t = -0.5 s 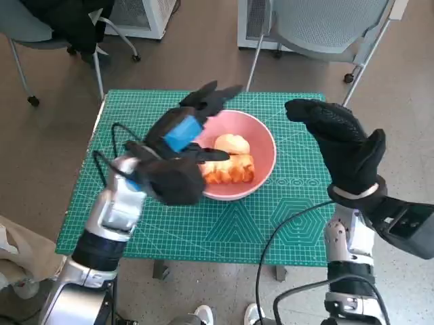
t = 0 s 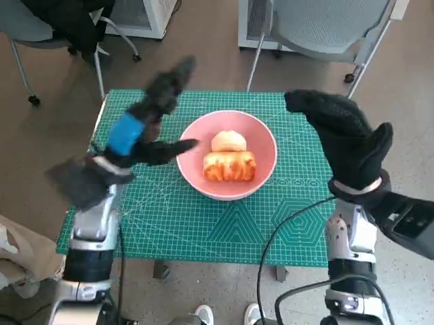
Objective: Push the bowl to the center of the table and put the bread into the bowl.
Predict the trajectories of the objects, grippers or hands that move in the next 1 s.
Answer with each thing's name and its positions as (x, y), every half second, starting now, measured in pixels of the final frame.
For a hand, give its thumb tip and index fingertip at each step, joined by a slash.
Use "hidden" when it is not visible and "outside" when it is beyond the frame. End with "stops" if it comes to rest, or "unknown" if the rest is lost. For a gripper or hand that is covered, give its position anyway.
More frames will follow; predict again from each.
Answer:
left robot hand: (197, 142)/(193, 59) (166, 146)/(165, 60) (158, 145)/(158, 60)
right robot hand: (387, 125)/(286, 97) (389, 111)/(278, 81) (385, 103)/(273, 72)

